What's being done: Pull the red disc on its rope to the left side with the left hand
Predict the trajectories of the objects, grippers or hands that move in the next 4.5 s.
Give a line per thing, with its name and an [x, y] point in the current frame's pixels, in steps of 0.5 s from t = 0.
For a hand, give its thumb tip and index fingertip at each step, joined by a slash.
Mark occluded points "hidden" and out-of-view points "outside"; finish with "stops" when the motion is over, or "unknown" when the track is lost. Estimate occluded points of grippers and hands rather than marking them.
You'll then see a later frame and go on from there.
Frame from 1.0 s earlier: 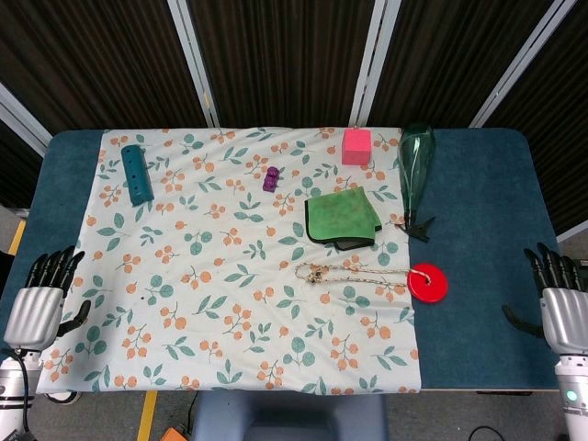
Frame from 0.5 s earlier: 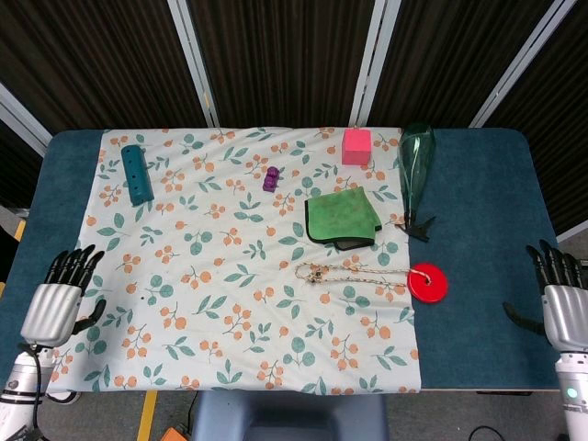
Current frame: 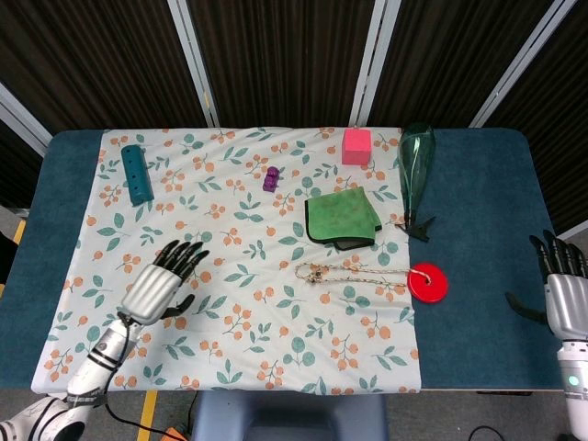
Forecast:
red disc: [427, 282] [427, 282] [427, 282] [427, 282] [422, 282] [409, 282] [310, 274] [178, 268] [152, 266] [152, 266]
knotted beige rope: [356, 275] [356, 275] [356, 275] [356, 275] [351, 275] [339, 276] [236, 258] [100, 259] [102, 262] [128, 277]
left robot hand: [193, 296]/[209, 252] [268, 300]/[293, 262] [291, 299]/[317, 267] [292, 294]/[312, 272] [286, 288]/[300, 274] [274, 278]/[282, 268] [172, 252]/[175, 241] outside [107, 248]/[107, 242] [110, 261]/[110, 230]
right robot hand: [507, 293]/[530, 236] [525, 297]/[553, 239] [535, 297]/[566, 241] [537, 296]/[569, 241] [534, 295]/[566, 239] [529, 294]/[559, 238] [519, 293]/[547, 237] [518, 295]/[544, 239] [517, 297]/[543, 241] [516, 299]/[542, 243]

